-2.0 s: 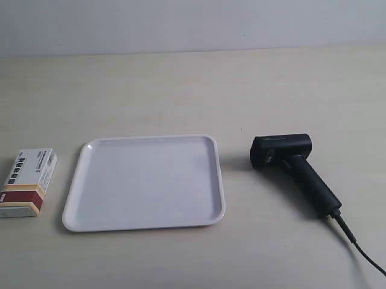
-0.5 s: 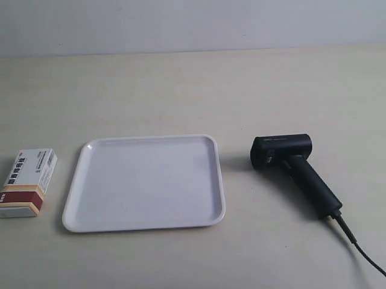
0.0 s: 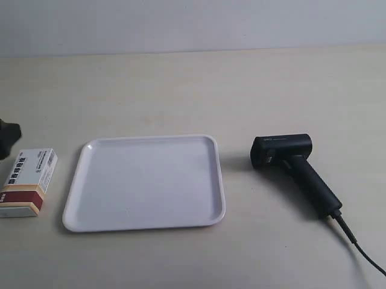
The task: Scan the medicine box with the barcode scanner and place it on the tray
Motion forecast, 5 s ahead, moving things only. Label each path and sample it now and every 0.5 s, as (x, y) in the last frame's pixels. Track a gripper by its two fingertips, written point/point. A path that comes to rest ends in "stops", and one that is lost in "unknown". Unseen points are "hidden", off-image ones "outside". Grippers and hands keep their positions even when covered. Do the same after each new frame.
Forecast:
white and red medicine box: (28, 182) (37, 184) (65, 142) (106, 136) (119, 150) (130, 161) (130, 163) (129, 171) stops
black barcode scanner: (296, 169) (296, 169) (296, 169) (300, 159) (307, 142) (310, 130) (295, 140) (277, 154) (272, 165) (277, 161) (277, 161)
robot's left gripper: outside/(19, 131) (23, 173)/(56, 180) (57, 129)/(80, 142) (136, 129)/(141, 159) (139, 143)/(143, 172) (139, 146)/(142, 175) (138, 148)/(142, 177) (131, 158)/(140, 181) (134, 157)/(147, 197) (104, 68)/(135, 108) outside
robot's right gripper: outside outside (317, 130)/(330, 129) (262, 162)/(307, 148) (265, 165)/(296, 151) (289, 127)/(317, 106) (276, 127)/(300, 101) (255, 161)/(280, 144) (250, 169)/(277, 153) (288, 85)/(346, 72) outside

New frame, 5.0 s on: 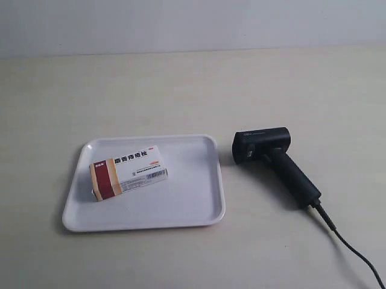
robot's right gripper: outside (367, 135)/(367, 134) (366, 134)/(367, 134) (366, 134)/(367, 134) (366, 134)/(367, 134) (366, 134)/(367, 134) (366, 134)/(367, 134) (366, 131)/(367, 131) (365, 143)/(366, 143) (369, 155)/(369, 155) outside

